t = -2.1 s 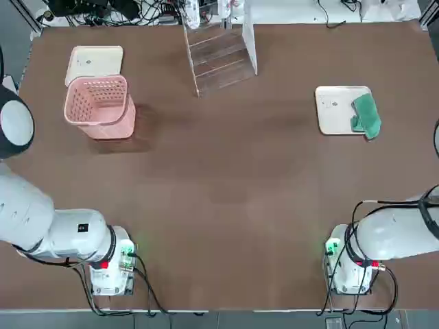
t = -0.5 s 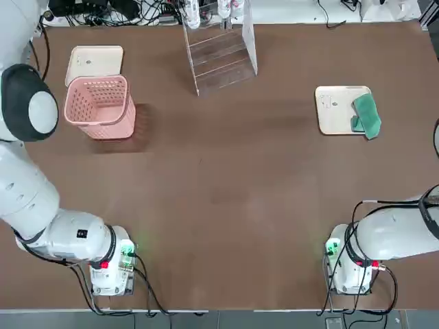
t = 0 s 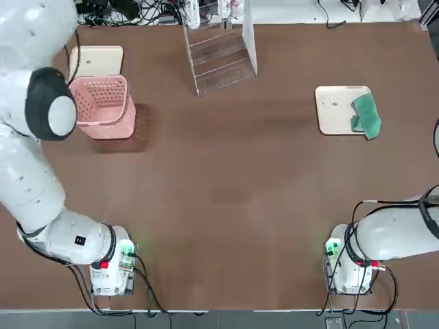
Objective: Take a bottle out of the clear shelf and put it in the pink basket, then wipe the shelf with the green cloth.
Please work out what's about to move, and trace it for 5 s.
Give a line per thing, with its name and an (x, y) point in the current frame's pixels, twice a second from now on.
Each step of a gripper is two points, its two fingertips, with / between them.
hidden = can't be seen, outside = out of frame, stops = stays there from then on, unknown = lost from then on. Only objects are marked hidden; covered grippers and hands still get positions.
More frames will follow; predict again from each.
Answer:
white bottle with pink cap: (192, 11) (192, 11) (192, 11) (192, 11) (192, 11) (192, 11) (192, 11) (192, 11) (189, 8) (178, 4) (151, 8)

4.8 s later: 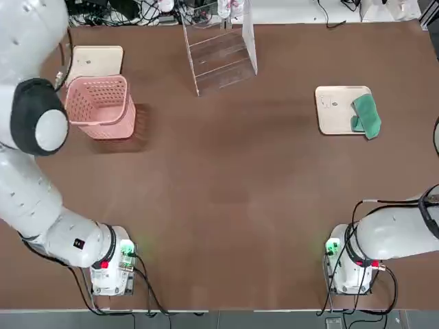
white bottle with pink cap: (165, 1) (130, 18) (101, 42) (88, 67) (85, 72) (87, 74) (95, 84) (97, 97) (96, 103) stops
green cloth: (366, 117) (366, 117) (366, 117) (366, 117) (366, 117) (366, 117) (366, 117) (366, 117) (366, 117) (364, 116) (353, 102)
left gripper: outside outside outside (87, 42)/(95, 41) (84, 53)/(90, 50) (82, 59)/(87, 54) (87, 71)/(92, 65) (89, 87)/(92, 79) (88, 96)/(91, 85) (90, 97)/(92, 86) (91, 98)/(92, 85)
right gripper: outside outside (371, 24)/(390, 23) (379, 54)/(388, 53) (379, 80)/(381, 83) (374, 92)/(376, 95) (368, 97)/(370, 100) (364, 101)/(366, 104) (361, 103)/(364, 106) (359, 103)/(361, 105) (348, 89)/(350, 92)

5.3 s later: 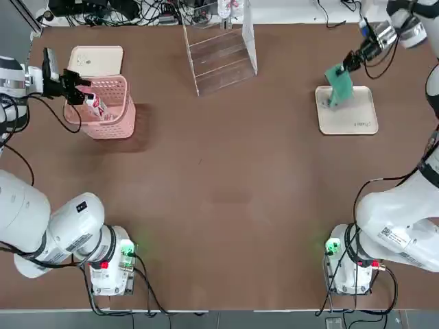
green cloth: (340, 84) (328, 60) (314, 40) (299, 25) (277, 24) (260, 24) (252, 23) (249, 20) (253, 19) (257, 18) (257, 18)
left gripper: (92, 98)/(91, 84) (87, 93)/(83, 73) (86, 57)/(88, 50) (86, 29)/(93, 31) outside outside outside outside outside outside outside
right gripper: (336, 71)/(338, 74) (324, 47)/(326, 50) (309, 30)/(311, 33) (293, 15)/(295, 18) (272, 7)/(274, 11) (256, 7)/(257, 11) (248, 6)/(249, 10) (244, 2)/(246, 6) (249, 1)/(250, 5) (255, 0)/(257, 3) (254, 0)/(255, 3)

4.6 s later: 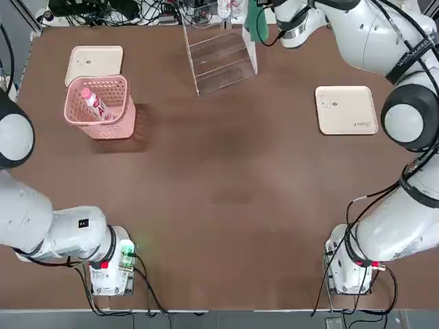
green cloth: (257, 18) (256, 18) (254, 17) (246, 15) (242, 12) (240, 16) (237, 16) (237, 17) (232, 24) (235, 24) (237, 22)
right gripper: (255, 0)/(257, 3) (254, 0)/(255, 3) (252, 0)/(254, 3) outside outside (235, 1)/(236, 4) (232, 1)/(233, 4) (232, 1)/(233, 5) (227, 9)/(229, 13) (230, 9)/(231, 12) (233, 6)/(234, 10)

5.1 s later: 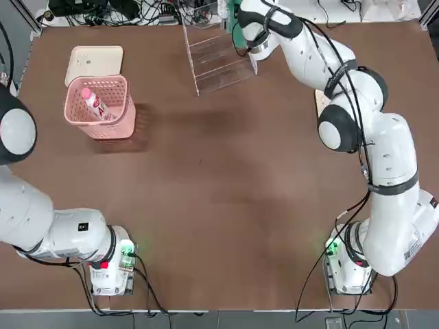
green cloth: (237, 21) (233, 25) (234, 19) (232, 18) (227, 24) (223, 25) (215, 26) (222, 21) (228, 16) (234, 19) (223, 22)
right gripper: (233, 6)/(235, 10) (228, 12)/(230, 16) (229, 5)/(231, 8) (227, 4)/(228, 7) (220, 11)/(222, 14) (217, 10)/(218, 14) (209, 11)/(211, 15) (217, 6)/(219, 9) (225, 1)/(227, 4) (230, 4)/(231, 8) (218, 7)/(220, 11)

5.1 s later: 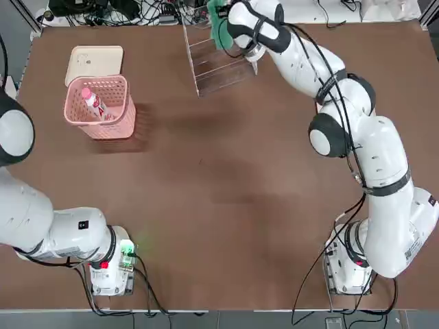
green cloth: (220, 23) (216, 26) (211, 29) (225, 28) (236, 26) (228, 31) (223, 47) (224, 64) (228, 66) (228, 62) (225, 59)
right gripper: (215, 8)/(217, 11) (211, 10)/(212, 14) (207, 13)/(208, 17) (220, 13)/(222, 16) (230, 10)/(232, 14) (222, 15)/(223, 19) (216, 30)/(217, 34) (217, 49)/(219, 52) (221, 53)/(222, 56) (221, 49)/(222, 53) (218, 46)/(220, 49)

